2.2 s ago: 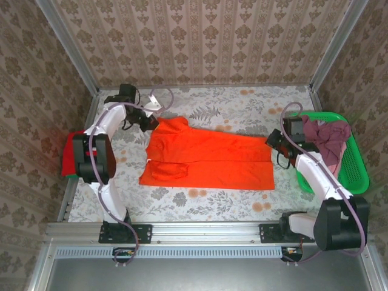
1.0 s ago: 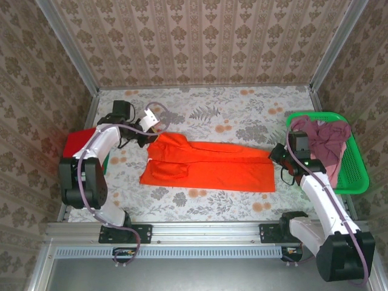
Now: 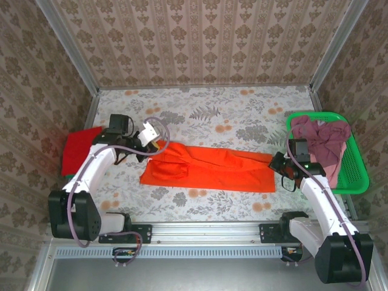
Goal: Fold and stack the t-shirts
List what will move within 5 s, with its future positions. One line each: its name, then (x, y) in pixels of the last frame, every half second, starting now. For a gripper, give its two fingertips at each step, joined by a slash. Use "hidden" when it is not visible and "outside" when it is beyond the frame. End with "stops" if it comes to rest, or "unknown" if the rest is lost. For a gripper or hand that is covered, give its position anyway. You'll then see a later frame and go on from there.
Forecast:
orange t-shirt: (206, 168) (207, 169) (207, 170) (207, 170) (207, 171) (207, 172) (212, 167) (210, 155) (197, 156) (194, 159) (195, 161)
robot's left gripper: (159, 148)/(159, 148) (159, 161)/(159, 161) (152, 166)/(152, 166) (152, 170)/(152, 170) (150, 162)/(160, 176) (167, 158)/(183, 162) (168, 162)/(185, 161) (171, 128)/(187, 131) (177, 115)/(192, 118) (172, 122)/(187, 123) (160, 138)/(177, 139)
robot's right gripper: (275, 163)/(275, 163) (275, 166)/(275, 166) (277, 173)/(277, 173) (273, 179)/(274, 179) (263, 169)/(276, 178) (242, 161)/(255, 166) (237, 153)/(250, 158) (226, 163)/(238, 167) (200, 178)/(213, 178) (200, 160)/(213, 158) (192, 119)/(201, 119)

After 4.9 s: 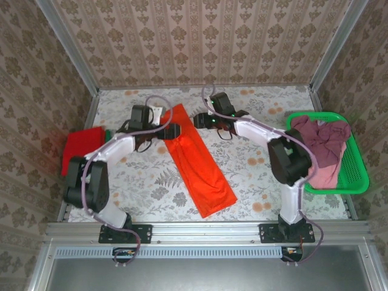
orange t-shirt: (195, 161) (195, 160) (198, 155) (206, 149) (209, 146) (209, 146) (209, 146) (209, 146) (209, 145) (207, 138) (205, 131)
robot's left gripper: (162, 128)/(179, 129) (153, 155)/(171, 154) (158, 158)/(175, 157) (162, 159)/(179, 154) (176, 172)/(193, 170) (183, 193)/(197, 191) (189, 195)/(196, 192) (193, 195)/(198, 193) (196, 195)/(197, 195) (193, 176)/(193, 176) (188, 152)/(188, 152)
robot's right gripper: (196, 122)/(206, 121) (185, 121)/(190, 121) (199, 116)/(199, 116) (221, 111)/(221, 111) (223, 112)/(232, 116) (233, 161)/(242, 167) (230, 190)/(237, 196) (225, 192)/(230, 197) (225, 194)/(225, 194) (221, 178)/(221, 178) (218, 155)/(218, 155)

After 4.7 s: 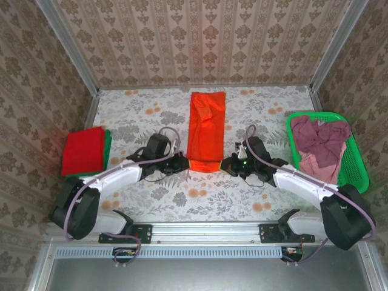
orange t-shirt: (206, 133) (205, 129) (204, 126) (204, 126) (204, 125) (205, 124) (205, 124) (205, 124) (205, 127) (204, 132) (204, 137)
robot's left gripper: (190, 166)/(190, 166) (189, 145)/(189, 145) (188, 130)/(188, 130) (190, 131)/(190, 131) (191, 130)/(191, 130) (189, 131)/(196, 127) (179, 128)/(190, 122) (177, 140)/(188, 135) (195, 141)/(199, 140) (201, 159)/(207, 158) (199, 139)/(205, 138)
robot's right gripper: (220, 167)/(220, 167) (218, 147)/(218, 147) (217, 135)/(217, 135) (218, 134)/(218, 134) (218, 135)/(218, 135) (215, 130)/(223, 135) (203, 131)/(212, 134) (196, 122)/(206, 125) (204, 124)/(214, 127) (203, 124)/(212, 127) (213, 129)/(219, 132)

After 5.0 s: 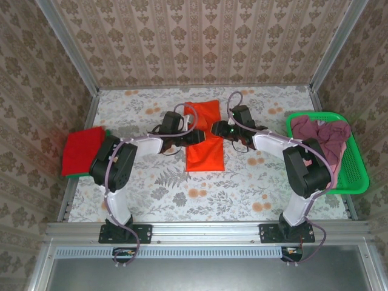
robot's left gripper: (199, 139)/(205, 138) (190, 144)/(195, 142) (189, 142)/(196, 140) (189, 144)/(197, 142) (188, 145)/(195, 144) (194, 145)/(194, 145) (190, 140)/(190, 140) (187, 145)/(189, 144) (177, 151)/(189, 149) (180, 169)/(192, 166) (183, 169)/(194, 165)
robot's right gripper: (213, 129)/(219, 131) (217, 138)/(224, 140) (219, 147)/(226, 150) (219, 146)/(226, 149) (220, 146)/(227, 149) (220, 145)/(227, 148) (221, 145)/(228, 148) (222, 145)/(229, 148) (222, 151)/(230, 155) (216, 167)/(223, 172) (217, 168)/(218, 168)

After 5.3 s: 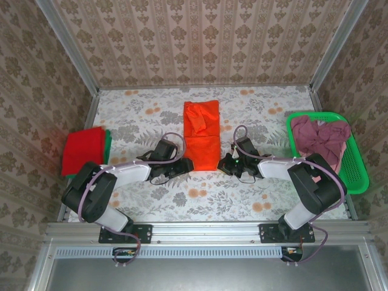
orange t-shirt: (202, 136) (202, 136) (204, 146) (208, 155) (209, 149) (209, 145) (210, 141) (210, 141) (211, 140) (213, 139) (215, 137)
robot's left gripper: (182, 171)/(192, 168) (188, 169)/(188, 169) (187, 180)/(187, 180) (186, 180)/(186, 180) (186, 154)/(186, 154) (190, 134)/(190, 134) (195, 124)/(196, 124) (199, 124)/(205, 123) (188, 118)/(203, 117) (174, 132)/(190, 130) (177, 127)/(194, 126)
robot's right gripper: (217, 168)/(218, 168) (218, 168)/(218, 168) (220, 183)/(220, 183) (221, 181)/(221, 181) (220, 153)/(220, 153) (226, 136)/(226, 136) (228, 129)/(228, 130) (227, 128)/(234, 133) (226, 121)/(241, 123) (219, 126)/(231, 125) (224, 125)/(237, 124)

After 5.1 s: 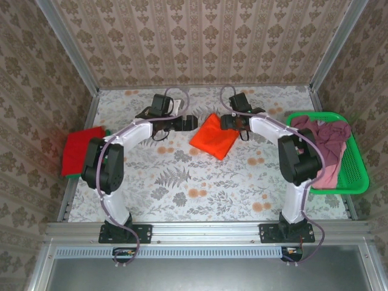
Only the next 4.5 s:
orange t-shirt: (215, 136) (214, 138) (216, 139) (216, 141) (214, 142) (213, 142) (211, 143) (211, 143) (210, 144) (198, 145)
robot's left gripper: (180, 124)/(196, 124) (204, 120)/(215, 122) (207, 125)/(210, 125) (186, 133)/(196, 130) (194, 145)/(204, 140) (197, 145)/(205, 141) (189, 146)/(199, 142) (194, 147)/(203, 144) (200, 146)/(203, 145) (192, 145)/(193, 145)
robot's right gripper: (225, 124)/(240, 124) (231, 131)/(242, 136) (233, 132)/(239, 135) (223, 128)/(227, 130) (224, 136)/(230, 139) (220, 140)/(224, 142) (220, 140)/(224, 141) (220, 140)/(224, 142) (216, 141)/(220, 143) (213, 138)/(227, 142)

